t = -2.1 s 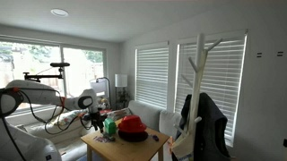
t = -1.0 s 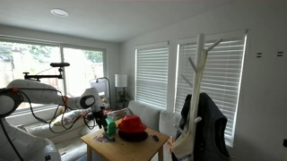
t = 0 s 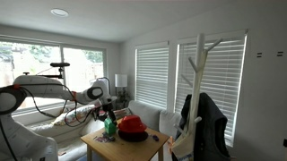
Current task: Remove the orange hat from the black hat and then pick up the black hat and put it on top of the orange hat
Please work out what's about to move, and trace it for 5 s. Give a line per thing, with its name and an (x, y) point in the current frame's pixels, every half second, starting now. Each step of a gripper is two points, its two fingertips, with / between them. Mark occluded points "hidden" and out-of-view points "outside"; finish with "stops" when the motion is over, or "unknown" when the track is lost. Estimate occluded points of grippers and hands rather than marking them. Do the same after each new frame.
orange hat: (132, 124) (132, 124) (132, 124) (132, 124) (132, 123) (132, 120) (130, 118) (128, 125) (128, 132) (128, 140) (129, 148)
gripper: (117, 125)/(115, 124) (124, 122)/(123, 120) (129, 121)/(127, 117) (129, 122)/(128, 118) (130, 120)/(129, 119) (130, 116)/(129, 115) (127, 112)/(127, 112) (124, 123)/(124, 122) (123, 124)/(123, 123) (125, 134)/(125, 133) (127, 140)/(127, 136)

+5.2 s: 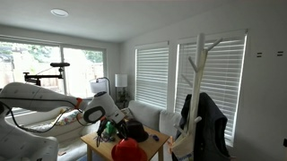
black hat: (133, 131) (133, 131) (133, 131) (133, 131) (133, 131) (133, 131) (135, 127) (135, 121) (133, 121) (130, 131) (128, 139)
gripper: (127, 140)/(128, 134) (131, 135)/(131, 126) (135, 131)/(135, 122) (136, 130)/(136, 122) (136, 129)/(137, 123) (137, 126)/(137, 125) (137, 121)/(137, 120) (137, 111)/(137, 111) (135, 115)/(135, 114) (131, 123)/(131, 122) (129, 132)/(129, 131)

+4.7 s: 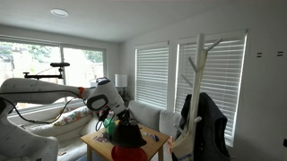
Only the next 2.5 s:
orange hat: (129, 151) (129, 151) (130, 149) (132, 146) stops
black hat: (128, 136) (128, 142) (129, 141) (131, 140) stops
gripper: (130, 127)/(130, 126) (129, 134)/(129, 134) (131, 135)/(132, 135) (133, 133)/(133, 132) (136, 132)/(137, 127) (130, 131)/(131, 121)

